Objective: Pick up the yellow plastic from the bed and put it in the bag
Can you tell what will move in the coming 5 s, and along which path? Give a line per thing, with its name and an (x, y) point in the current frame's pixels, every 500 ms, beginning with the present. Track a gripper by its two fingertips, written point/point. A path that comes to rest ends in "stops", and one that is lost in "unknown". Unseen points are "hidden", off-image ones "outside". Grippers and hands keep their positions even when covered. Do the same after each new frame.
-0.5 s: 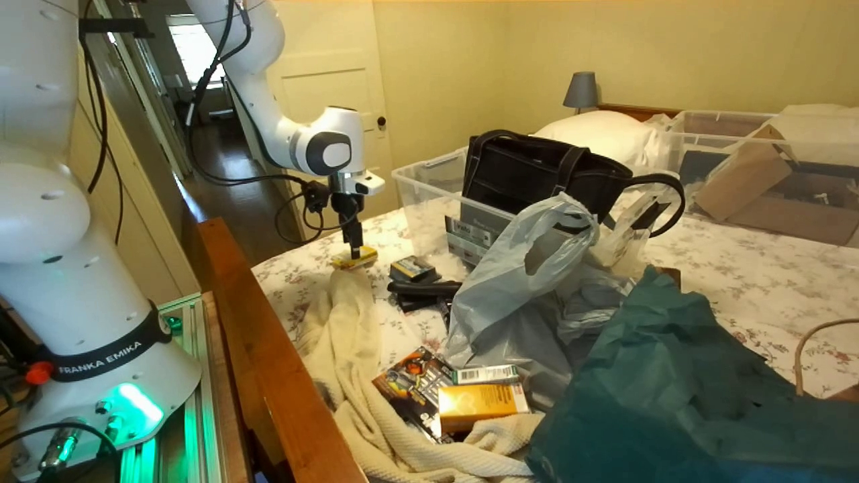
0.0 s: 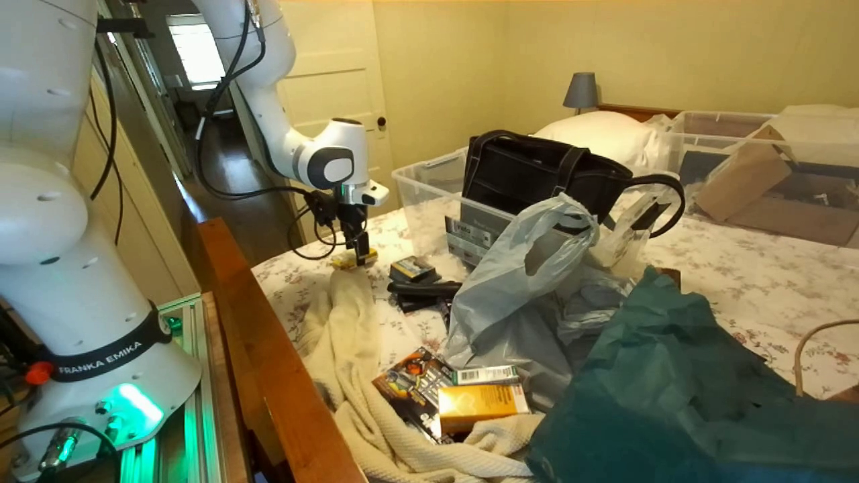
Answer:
yellow plastic package: (354, 258) (357, 258) (359, 259) (363, 252) (367, 233) (372, 213) (376, 191) (383, 167) (398, 149) (417, 141) (430, 140)
gripper: (361, 264)/(350, 249) (361, 267)/(355, 259) (361, 264)/(360, 263) (365, 258)/(365, 258) (369, 238)/(368, 238) (373, 218)/(373, 217) (375, 197)/(375, 197) (383, 174)/(382, 173) (394, 154)/(393, 153) (419, 146)/(419, 146) (421, 146)/(420, 146)

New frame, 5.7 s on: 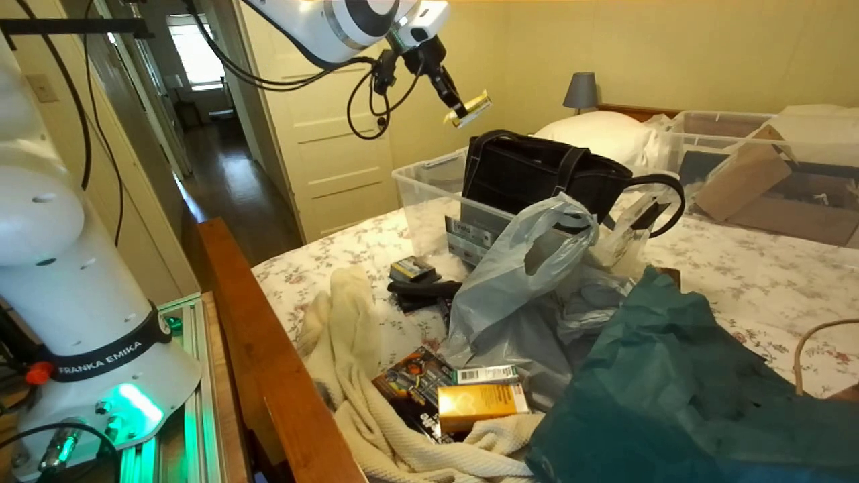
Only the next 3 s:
yellow plastic package: (468, 110) (497, 107) (518, 115) (532, 125) (540, 135) hidden hidden
gripper: (464, 114)/(464, 114) (495, 109)/(495, 109) (515, 118)/(515, 118) (529, 128)/(529, 128) (534, 137)/(534, 136) (538, 135)/(534, 130) (532, 131)/(526, 123)

